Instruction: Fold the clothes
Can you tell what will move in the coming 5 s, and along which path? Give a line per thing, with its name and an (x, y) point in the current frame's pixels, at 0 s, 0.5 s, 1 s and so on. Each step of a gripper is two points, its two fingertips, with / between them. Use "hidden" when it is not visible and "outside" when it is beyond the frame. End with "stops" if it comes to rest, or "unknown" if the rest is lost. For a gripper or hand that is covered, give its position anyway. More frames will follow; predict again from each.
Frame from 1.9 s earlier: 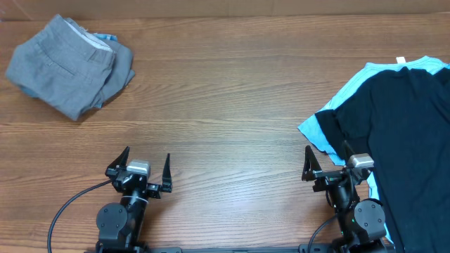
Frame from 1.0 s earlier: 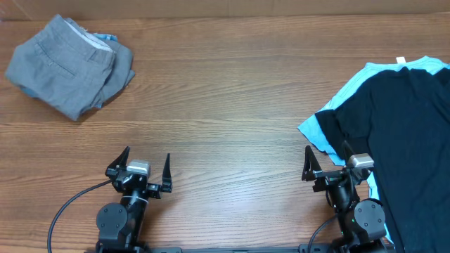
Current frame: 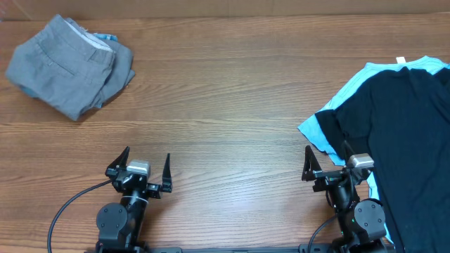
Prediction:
black t-shirt: (404, 149) (404, 149) (404, 149) (404, 149) (404, 149) (404, 149) (404, 149) (396, 148) (338, 143) (280, 138) (261, 142)
robot's left gripper: (129, 148)/(167, 154) (131, 148)/(169, 155) (141, 142)/(179, 157) (135, 124)/(174, 135) (143, 115)/(180, 120) (145, 115)/(181, 120) (145, 115)/(181, 120) (145, 115)/(181, 120) (133, 118)/(174, 123) (61, 102)/(124, 107) (119, 86)/(166, 94)
robot's right gripper: (308, 148)/(344, 144) (308, 148)/(344, 144) (311, 150)/(348, 143) (302, 146)/(340, 139) (317, 100)/(350, 108) (338, 102)/(355, 114) (342, 115)/(346, 118) (367, 117)/(368, 117) (365, 62)/(365, 62) (208, 148)/(234, 126) (305, 91)/(342, 92)

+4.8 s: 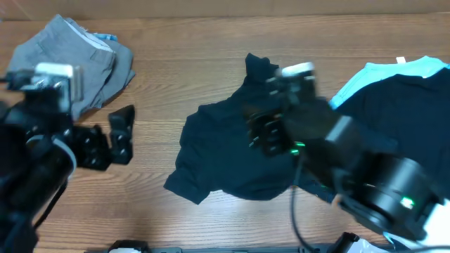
black t-shirt: (262, 142) (260, 142) (259, 142) (258, 142) (256, 142) (225, 120) (204, 105) (204, 105) (204, 105) (204, 105) (208, 108)
robot's left gripper: (78, 101)/(136, 108) (184, 73)/(215, 80) (226, 73)/(249, 81) (245, 83)/(255, 89) (241, 84)/(241, 84) (152, 39)/(166, 38) (134, 40)/(155, 40) (75, 31)/(115, 30) (83, 113)/(131, 109) (86, 145)/(129, 136) (117, 166)/(151, 155)
robot's right gripper: (254, 109)/(289, 100) (330, 95)/(366, 102) (317, 103)/(352, 110) (309, 108)/(345, 114) (309, 111)/(344, 117) (309, 113)/(344, 119) (307, 117)/(344, 127) (306, 125)/(338, 137) (298, 149)/(316, 159) (299, 150)/(305, 154) (315, 158)/(315, 158)

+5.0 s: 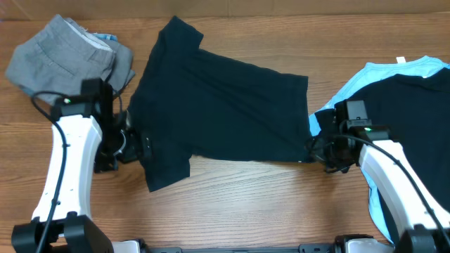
black t-shirt: (208, 108) (211, 110) (217, 116) (219, 120) (219, 122) (221, 126) (224, 127) (224, 119) (224, 115) stops
robot's left gripper: (119, 168)/(153, 157) (146, 186)/(163, 178) (148, 184)/(148, 183) (134, 176)/(134, 176) (135, 176)/(135, 176) (138, 180)/(138, 180) (135, 158)/(135, 158) (139, 137)/(139, 137) (139, 127)/(141, 126) (131, 145)/(153, 136) (134, 158)/(159, 149)
robot's right gripper: (317, 157)/(317, 157) (324, 153)/(324, 153) (329, 167)/(330, 167) (315, 169)/(332, 180) (304, 183)/(312, 190) (313, 196)/(313, 196) (315, 183)/(316, 183) (308, 153)/(308, 153) (316, 139)/(317, 140) (304, 145)/(325, 160) (304, 155)/(324, 168)

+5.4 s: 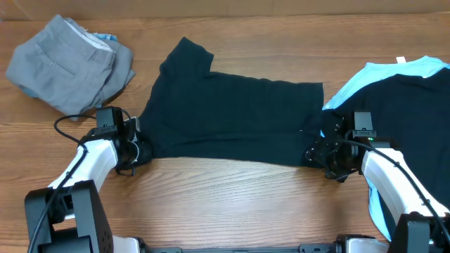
black t-shirt: (224, 115) (215, 124) (205, 130) (208, 135) (215, 143) (218, 146) stops
robot's left gripper: (148, 157)/(149, 156) (129, 182)/(129, 182) (124, 190)/(135, 180) (110, 167)/(122, 158) (127, 127)/(142, 123) (150, 76)/(169, 76) (166, 73)/(184, 74) (172, 75)/(172, 75) (170, 76)/(170, 76) (163, 79)/(163, 79) (150, 69)/(151, 69)
robot's right gripper: (304, 155)/(324, 169) (304, 165)/(325, 177) (293, 174)/(305, 180) (310, 205)/(311, 207) (310, 151)/(332, 165) (305, 130)/(325, 142) (305, 129)/(325, 142) (305, 123)/(326, 136) (300, 116)/(318, 128) (301, 114)/(314, 122) (310, 117)/(311, 117)

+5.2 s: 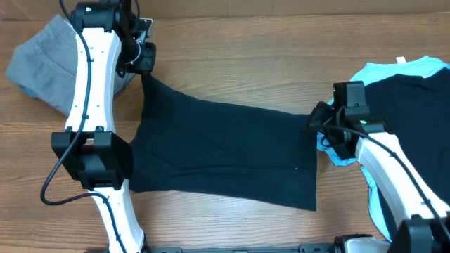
black t-shirt: (218, 148) (217, 154) (216, 161) (215, 166) (215, 166) (215, 167) (215, 167) (226, 166) (245, 165) (234, 165) (224, 165)
robot's left gripper: (147, 71)/(147, 71) (146, 91)/(146, 91) (147, 131)/(148, 131) (144, 156)/(144, 156) (143, 166)/(145, 166) (141, 159)/(146, 158) (107, 123)/(149, 124) stops
robot's right gripper: (317, 119)/(318, 119) (323, 145)/(323, 145) (320, 161)/(320, 161) (319, 171)/(320, 172) (306, 170)/(330, 180) (311, 156)/(338, 172) (304, 169)/(320, 178) (307, 181)/(307, 181) (330, 164)/(330, 165) (270, 157)/(271, 157) (244, 158)/(254, 161)

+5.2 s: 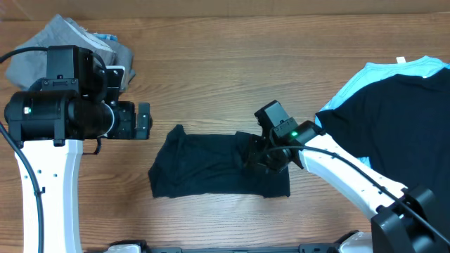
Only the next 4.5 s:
black t-shirt: (219, 164) (219, 164) (219, 164) (220, 166) (220, 167) (221, 169) (204, 159) (219, 162) (223, 165) (222, 164)
robot's left gripper: (110, 123)/(151, 123) (117, 129)/(157, 128) (119, 129)/(158, 127) (131, 147)/(166, 143) (153, 161)/(182, 157) (167, 170)/(167, 170) (163, 138)/(163, 138) (221, 148)/(221, 148) (239, 162)/(251, 165) (192, 133)/(199, 133)
robot's right gripper: (245, 159)/(255, 161) (280, 157)/(288, 160) (239, 176)/(240, 176) (255, 166)/(264, 167) (267, 163)/(276, 165) (269, 165)/(278, 167) (270, 164)/(279, 166) (278, 163)/(288, 166) (287, 160)/(298, 165) (284, 161)/(297, 165)

